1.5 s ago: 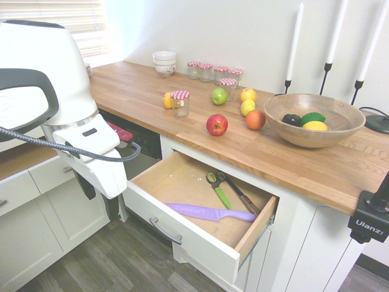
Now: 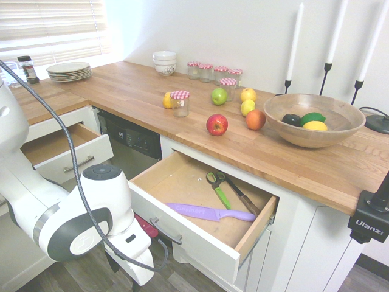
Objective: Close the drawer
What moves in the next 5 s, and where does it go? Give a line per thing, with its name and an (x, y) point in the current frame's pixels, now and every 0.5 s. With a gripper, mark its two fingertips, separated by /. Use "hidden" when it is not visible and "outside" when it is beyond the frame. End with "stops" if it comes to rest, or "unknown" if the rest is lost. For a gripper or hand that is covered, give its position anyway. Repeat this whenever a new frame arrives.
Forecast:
white wooden utensil drawer: (200, 212) (200, 212) (200, 212) (200, 212) (206, 207) (213, 202) (220, 197) (224, 190) (224, 185) stops
gripper: (138, 289)/(119, 270) (142, 290)/(125, 273) (140, 283)/(130, 274) (146, 259)/(144, 258) (168, 239)/(168, 239) (183, 226)/(183, 226) (194, 212)/(194, 212) (202, 201)/(202, 201) (208, 192)/(208, 192) (203, 200)/(203, 200) (188, 225)/(188, 225)

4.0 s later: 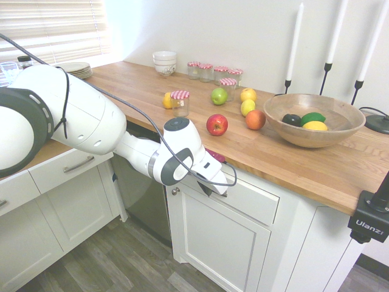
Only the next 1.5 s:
gripper: (208, 192)/(208, 192) (203, 200)/(203, 200) (188, 225)/(188, 225) (160, 223)/(160, 223)

